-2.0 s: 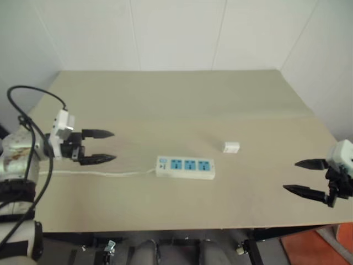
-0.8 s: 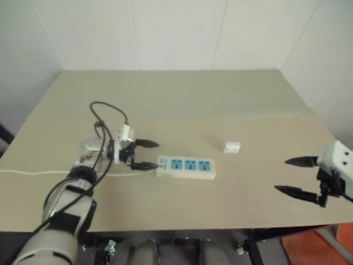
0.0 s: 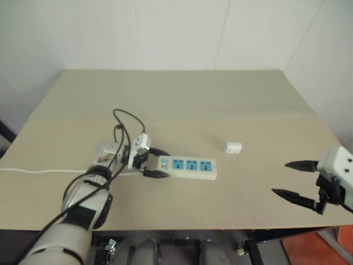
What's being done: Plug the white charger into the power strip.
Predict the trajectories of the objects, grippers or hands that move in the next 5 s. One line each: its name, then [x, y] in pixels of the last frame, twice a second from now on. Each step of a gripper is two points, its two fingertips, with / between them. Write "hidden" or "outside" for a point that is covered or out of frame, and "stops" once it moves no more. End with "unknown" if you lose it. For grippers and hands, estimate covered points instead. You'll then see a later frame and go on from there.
white charger: [233, 148] [233, 148] [233, 149] [233, 149] [233, 149] [233, 149] [233, 149] [232, 149] [232, 148] [209, 127] [194, 133]
right gripper: [285, 165]/[271, 189] [285, 162]/[271, 187] [285, 163]/[270, 187] [267, 148]/[257, 171] [243, 137]/[241, 159] [226, 135]/[230, 154] [223, 141]/[226, 158] [224, 142]/[226, 156] [225, 143]/[227, 153] [203, 123]/[203, 132] [191, 126]/[187, 133]

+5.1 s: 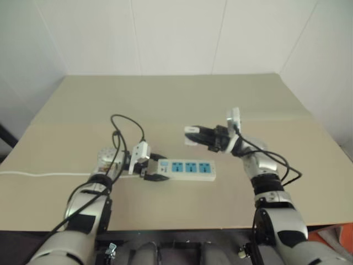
white charger: [191, 136] [180, 150] [178, 154] [179, 155] [180, 157] stops
right gripper: [189, 128]/[184, 134] [178, 141]/[174, 149] [176, 146]/[172, 154] [177, 148]/[173, 156] [177, 149]/[174, 158] [176, 151]/[173, 159] [175, 151]/[172, 160] [178, 149]/[173, 162] [182, 145]/[176, 163] [180, 147]/[176, 164] [179, 149]/[175, 164]

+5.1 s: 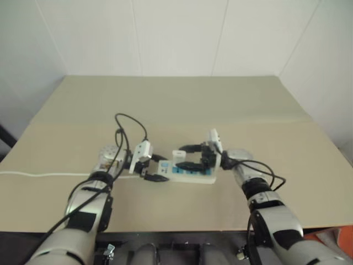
left gripper: [168, 160]/[169, 179] [168, 160]/[169, 179] [168, 160]/[169, 179] [168, 160]/[169, 179] [168, 160]/[169, 179] [167, 161]/[169, 181] [160, 152]/[161, 174] [135, 140]/[134, 163] [112, 145]/[110, 169] [114, 148]/[112, 171] [114, 149]/[111, 172]
right gripper: [178, 149]/[175, 165] [177, 150]/[174, 162] [178, 152]/[175, 162] [178, 153]/[175, 163] [177, 153]/[174, 165] [177, 152]/[174, 168] [186, 148]/[183, 170] [226, 145]/[223, 168] [265, 149]/[263, 175] [267, 154]/[264, 180] [268, 155]/[264, 181]

